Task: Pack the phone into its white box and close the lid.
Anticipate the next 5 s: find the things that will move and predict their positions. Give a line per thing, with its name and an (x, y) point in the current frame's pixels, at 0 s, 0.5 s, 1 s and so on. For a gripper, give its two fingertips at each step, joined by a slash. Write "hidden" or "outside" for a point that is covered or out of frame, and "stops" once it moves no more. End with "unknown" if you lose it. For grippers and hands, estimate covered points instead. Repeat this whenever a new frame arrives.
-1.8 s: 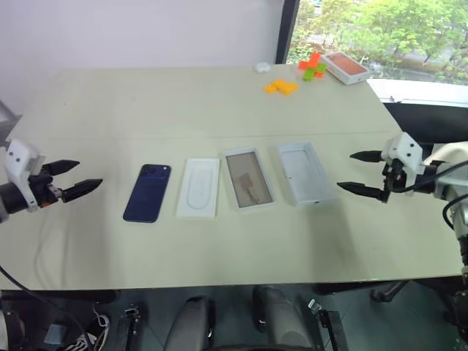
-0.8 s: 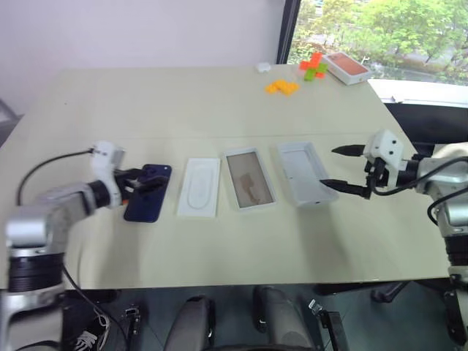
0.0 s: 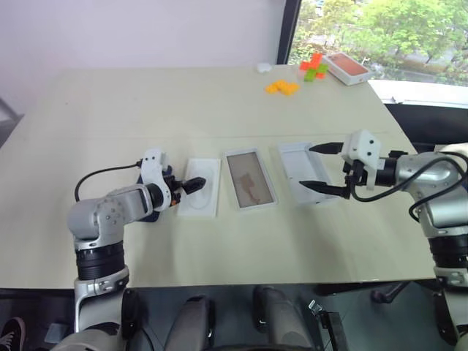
white insert tray: (200, 186) (204, 188) (214, 182) (225, 174) (235, 167) (245, 175) (250, 178) stops
left gripper: (200, 184)/(206, 180) (197, 193)/(199, 182) (205, 188)/(207, 179) (217, 179)/(219, 174) (228, 170)/(230, 169) (236, 173)/(240, 170) (240, 167)/(246, 163) (200, 158)/(212, 164) (171, 155)/(187, 170) (168, 155)/(184, 171) (162, 155)/(179, 169)
right gripper: (308, 149)/(298, 182) (310, 151)/(300, 183) (311, 151)/(301, 183) (312, 150)/(303, 182) (314, 149)/(305, 181) (315, 149)/(305, 180) (313, 150)/(303, 181) (287, 152)/(280, 169) (257, 167)/(254, 172) (249, 180)/(248, 182) (246, 171)/(245, 173)

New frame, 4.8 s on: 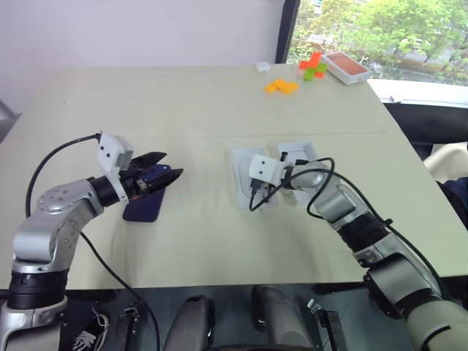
dark blue phone: (148, 192) (148, 192) (148, 192) (148, 192) (160, 194) (179, 201) (178, 202) (176, 202) (172, 198) (202, 168) (245, 168)
left gripper: (167, 154)/(184, 170) (154, 156)/(171, 169) (126, 167)/(143, 174) (130, 186)/(133, 184) (151, 187)/(154, 185) (167, 195)/(170, 193) (175, 197)/(179, 195) (181, 200)/(185, 198) (170, 202)/(173, 199) (198, 178)/(201, 175) (244, 175)/(247, 171)
right gripper: (252, 182)/(251, 184) (238, 155)/(236, 157) (219, 155)/(218, 157) (200, 171)/(199, 173) (203, 181)/(202, 184) (198, 195)/(197, 197) (197, 196)/(197, 198) (197, 194)/(196, 196) (199, 185)/(197, 187) (254, 154)/(246, 187) (291, 157)/(282, 187)

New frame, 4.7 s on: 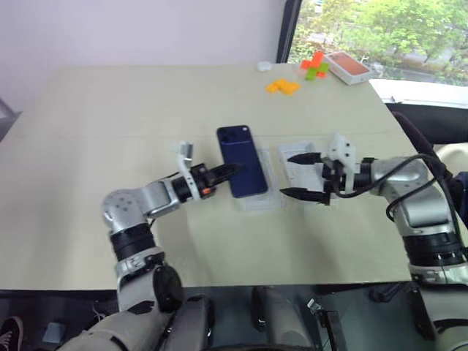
dark blue phone: (242, 162) (248, 172) (254, 175) (257, 175) (256, 177) (254, 178) (254, 178) (254, 178) (254, 178) (253, 178) (253, 185)
left gripper: (241, 170)/(244, 167) (246, 178)/(249, 175) (249, 180)/(256, 168) (249, 174)/(256, 162) (233, 167)/(238, 162) (202, 152)/(213, 166) (191, 146)/(206, 171) (200, 156)/(212, 175) (214, 170)/(220, 178) (227, 181)/(229, 181) (228, 187)/(230, 188)
right gripper: (287, 159)/(279, 190) (294, 155)/(284, 185) (297, 154)/(287, 184) (297, 154)/(287, 185) (294, 151)/(283, 181) (294, 147)/(281, 170) (287, 145)/(273, 164) (281, 155)/(270, 171) (278, 175)/(272, 183) (274, 191)/(273, 194) (274, 196)/(273, 198)

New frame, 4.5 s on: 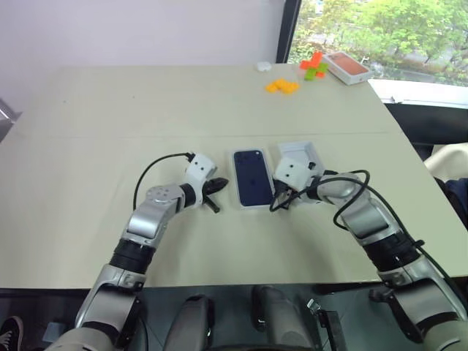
dark blue phone: (253, 178) (253, 185) (253, 192) (253, 199) (255, 202) stops
white box base: (253, 179) (253, 186) (253, 193) (253, 200) (256, 203) stops
white box lid with blue phone picture: (304, 175) (304, 175) (304, 176) (304, 176) (304, 176) (304, 176) (304, 176) (304, 176) (305, 176) (301, 170) (271, 134)
left gripper: (227, 181)/(229, 181) (228, 187)/(230, 188) (229, 194)/(232, 195) (231, 202)/(233, 203) (233, 208)/(235, 209) (234, 210)/(236, 211) (217, 191)/(229, 204) (189, 166)/(205, 190) (177, 158)/(192, 184) (177, 154)/(193, 180) (175, 148)/(193, 173)
right gripper: (274, 191)/(273, 194) (274, 196)/(273, 198) (274, 201)/(273, 203) (275, 206)/(273, 208) (277, 208)/(275, 210) (278, 207)/(277, 209) (282, 176)/(275, 192) (284, 154)/(271, 177) (287, 155)/(278, 176) (288, 170)/(285, 177) (264, 135)/(261, 137)

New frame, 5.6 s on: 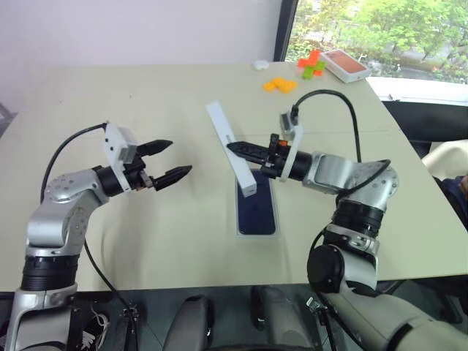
white box lid with blue phone picture: (232, 149) (219, 173) (225, 178) (220, 187) (221, 189) (226, 189) (238, 192) (240, 195) (238, 195) (238, 195) (248, 196)
left gripper: (173, 142)/(192, 167) (174, 146)/(193, 170) (182, 155)/(201, 177) (192, 164)/(208, 182) (208, 180)/(210, 182) (215, 183)/(217, 185) (229, 184)/(231, 185) (239, 182)/(242, 184) (215, 163)/(217, 164) (208, 181)/(211, 183) (220, 194)/(222, 195)
right gripper: (229, 145)/(226, 146) (214, 165)/(211, 166) (219, 162)/(216, 162) (214, 173)/(211, 173) (218, 174)/(214, 173) (230, 173)/(226, 167) (265, 166)/(252, 168) (290, 164)/(273, 181) (283, 169)/(277, 178) (275, 182)/(273, 185) (278, 187)/(277, 189)

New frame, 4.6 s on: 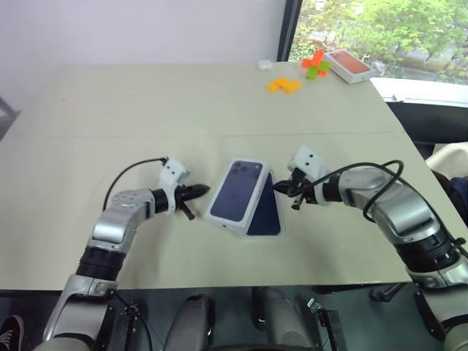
white box lid with blue phone picture: (238, 195) (251, 196) (264, 197) (263, 197) (261, 199) (261, 200) (260, 202) (257, 206) stops
left gripper: (208, 187)/(211, 189) (223, 195)/(225, 197) (238, 203)/(239, 205) (237, 203)/(239, 204) (231, 205)/(233, 206) (236, 207)/(238, 208) (235, 210)/(236, 211) (231, 209)/(232, 210) (226, 178)/(228, 179) (233, 179)/(236, 180) (238, 187)/(240, 188)
right gripper: (273, 185)/(272, 187) (279, 187)/(278, 190) (285, 190)/(284, 192) (284, 195)/(282, 198) (282, 197)/(280, 199) (283, 201)/(281, 204) (282, 204)/(280, 207) (281, 204)/(280, 206) (287, 164)/(286, 166) (276, 177)/(275, 179) (271, 196)/(269, 199)

